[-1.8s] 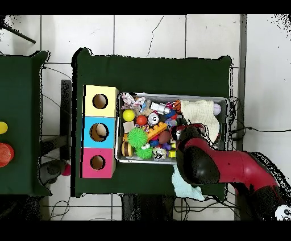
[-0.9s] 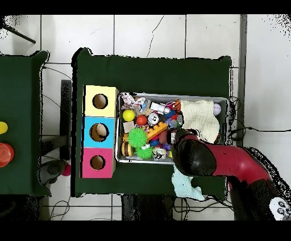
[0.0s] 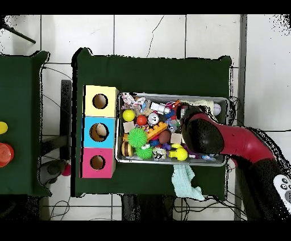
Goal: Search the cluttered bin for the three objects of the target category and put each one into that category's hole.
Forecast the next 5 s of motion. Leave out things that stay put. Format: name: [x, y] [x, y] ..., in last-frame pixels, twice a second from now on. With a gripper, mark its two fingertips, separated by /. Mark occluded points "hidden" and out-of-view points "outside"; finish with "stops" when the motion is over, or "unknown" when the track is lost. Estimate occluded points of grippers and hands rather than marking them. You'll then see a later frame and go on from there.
gripper: [187, 104]/[187, 104] [190, 93]/[190, 93] [187, 93]/[187, 93] [179, 97]/[188, 97] [179, 97]/[188, 97] [179, 93]/[188, 93] [177, 90]/[186, 90] [175, 93]/[184, 92] [175, 95]/[184, 94] [176, 96]/[185, 96] [175, 101]/[184, 101]

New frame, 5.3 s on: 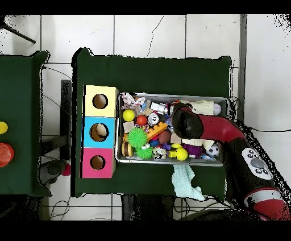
gripper: [173, 103]/[181, 103] [170, 107]/[178, 106] [171, 106]/[179, 106] [172, 106]/[180, 105] [177, 106]/[182, 106] [180, 103]/[180, 103] [181, 103]/[181, 103] [183, 98]/[188, 98] [184, 97]/[193, 96] [184, 98]/[193, 98] [182, 101]/[191, 101]

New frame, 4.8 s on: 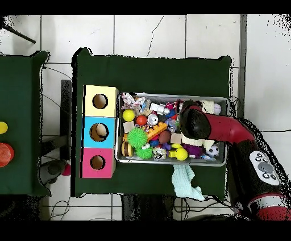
gripper: [183, 100]/[192, 100] [182, 102]/[190, 102] [181, 104]/[189, 103] [179, 104]/[188, 104] [175, 103]/[183, 103] [168, 102]/[176, 101] [166, 103]/[174, 103] [171, 104]/[179, 104] [173, 106]/[182, 106] stops

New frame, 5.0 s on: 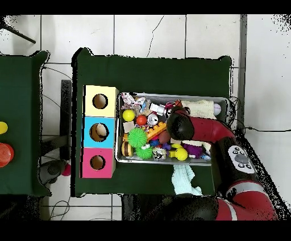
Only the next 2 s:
gripper: [173, 107]/[182, 107] [174, 107]/[183, 106] [177, 103]/[185, 102] [178, 102]/[186, 101] [183, 102]/[191, 101]

